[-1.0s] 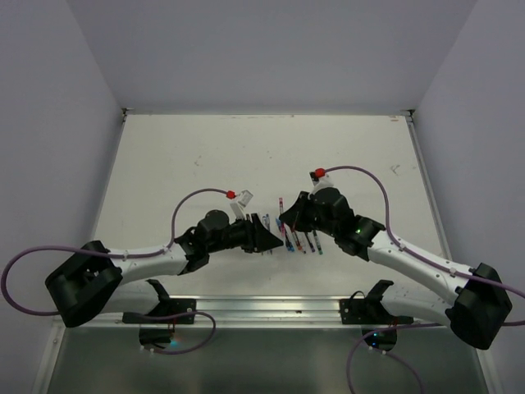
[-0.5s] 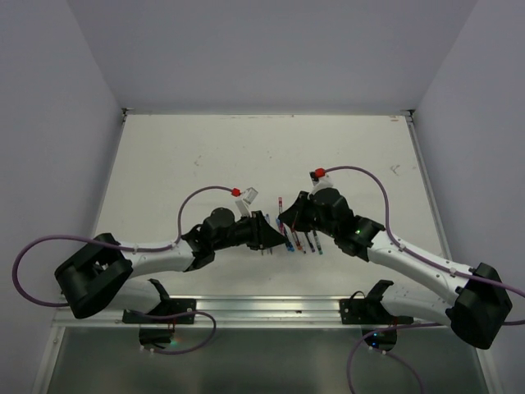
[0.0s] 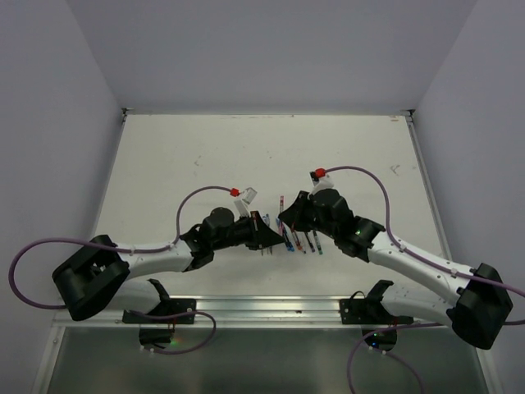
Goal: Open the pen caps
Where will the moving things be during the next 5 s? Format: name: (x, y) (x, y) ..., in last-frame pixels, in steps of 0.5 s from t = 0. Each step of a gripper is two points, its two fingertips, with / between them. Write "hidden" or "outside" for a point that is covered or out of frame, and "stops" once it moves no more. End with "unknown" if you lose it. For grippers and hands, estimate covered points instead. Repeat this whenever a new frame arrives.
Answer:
pink-red pen: (281, 216) (280, 216) (290, 205) (307, 197) (320, 214) (324, 227) (324, 229) stops
robot's left gripper: (284, 239)/(284, 239) (283, 240)/(283, 240) (282, 241)/(282, 241) (272, 255)/(272, 255) (246, 233)/(246, 233) (241, 237)/(241, 237) (240, 238)/(240, 238) (236, 237)/(236, 237) (237, 234)/(237, 234) stops
robot's right gripper: (280, 215)/(282, 215) (276, 218)/(278, 218) (280, 216)/(281, 216) (305, 195)/(305, 195) (318, 216)/(319, 216) (323, 226)/(324, 226) (320, 230)/(324, 230) (317, 230)/(328, 228) (319, 217)/(332, 216) stops

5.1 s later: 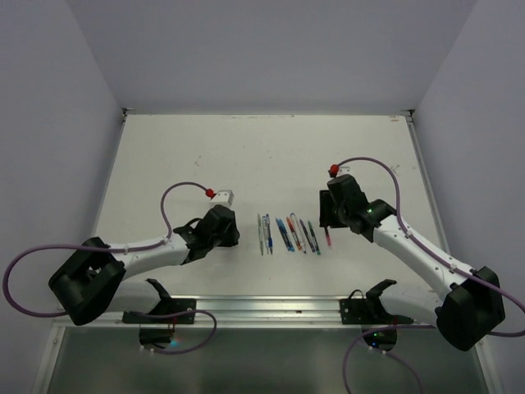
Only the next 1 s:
robot's left gripper: (234, 233)/(238, 234) (233, 216)/(252, 216) (242, 239)/(257, 238)
robot's right gripper: (321, 218)/(334, 218) (314, 219)/(342, 219) (308, 239)/(334, 241)

